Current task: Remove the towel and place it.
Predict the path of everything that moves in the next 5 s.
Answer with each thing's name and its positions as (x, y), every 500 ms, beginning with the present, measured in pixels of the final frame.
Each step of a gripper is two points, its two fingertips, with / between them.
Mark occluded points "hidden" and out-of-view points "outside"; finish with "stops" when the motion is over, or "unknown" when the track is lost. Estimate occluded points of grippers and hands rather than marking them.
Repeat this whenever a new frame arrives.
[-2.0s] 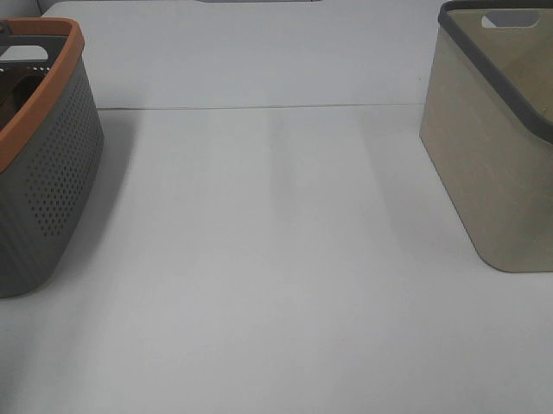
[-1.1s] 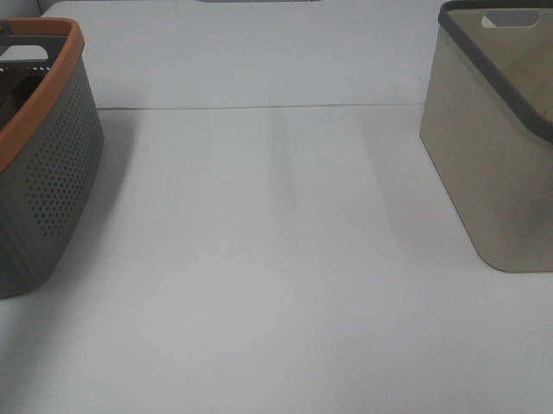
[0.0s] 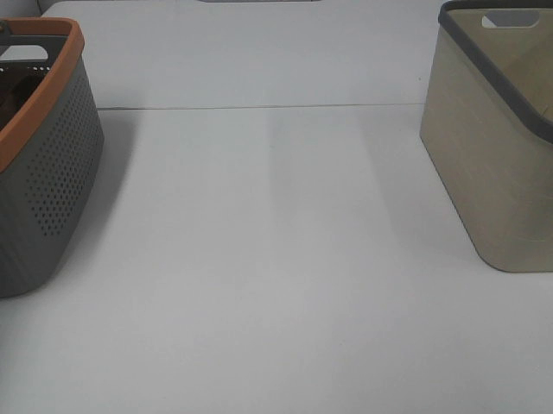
brown towel: (16, 95) (16, 95) (16, 95) (16, 95) (16, 95) (16, 95) (16, 93) (15, 86) (21, 58) (76, 43) (217, 77)

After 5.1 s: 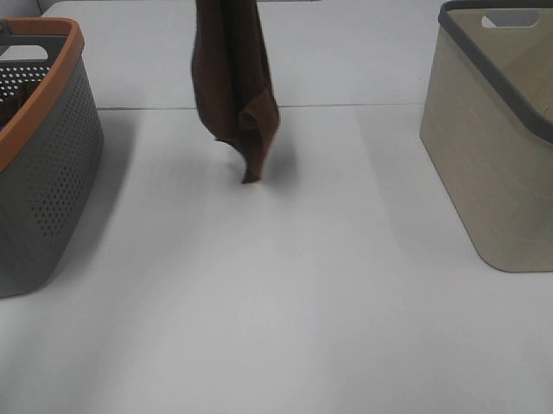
brown towel: (236, 82) (272, 102) (234, 148) (237, 168) (246, 160) (254, 141) (262, 119) (270, 103) (278, 102) (285, 101) (289, 100)
left gripper: outside outside outside (191, 81)/(200, 80) (250, 61)/(258, 59) outside outside outside outside outside outside
right gripper: outside outside (503, 146)/(506, 139) (473, 140)/(478, 132) (374, 144)/(414, 116) (311, 149)/(363, 117) (261, 154)/(315, 125) (226, 158)/(282, 131) (218, 162)/(278, 136) (210, 167)/(274, 142) (210, 169)/(276, 145)

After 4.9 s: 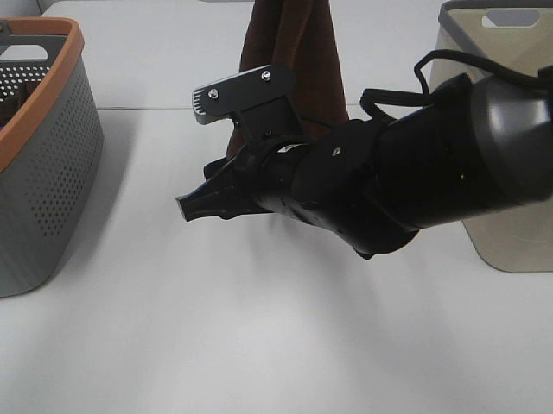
brown towel: (289, 100) (289, 100) (289, 100) (287, 100) (276, 99) (249, 108) (209, 141) (200, 152) (249, 115) (275, 76) (276, 58)
right gripper: (207, 171)/(274, 147) (227, 155)/(289, 138) (227, 158)/(289, 141) (254, 151)/(288, 140) (262, 127)/(277, 121) (248, 111)/(256, 108) (182, 167)/(190, 162) (138, 204)/(145, 198) outside outside outside

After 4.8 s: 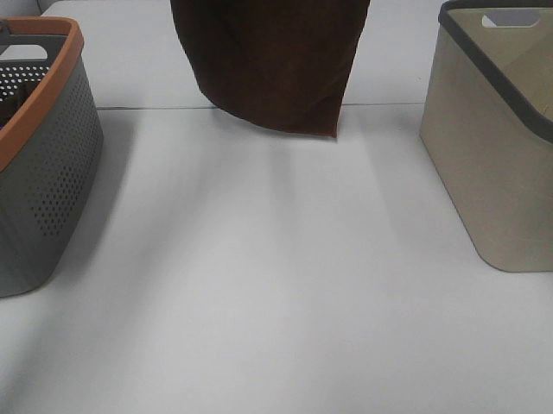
brown towel: (272, 57) (281, 60) (279, 92) (285, 135) (278, 158) (278, 172) (279, 188) (282, 207) stops
left gripper: outside outside (159, 60)/(167, 59) (173, 119)/(182, 118) (168, 166)/(176, 165) (161, 206)/(172, 204) (151, 224)/(176, 227) (137, 206)/(189, 223) (95, 97)/(159, 110) outside outside
right gripper: outside outside (373, 75)/(380, 74) (372, 106)/(379, 106) (372, 168)/(380, 168) (373, 197)/(382, 198) (368, 216)/(388, 215) (353, 224)/(397, 220) (343, 131)/(391, 135) (475, 183)/(501, 187) outside

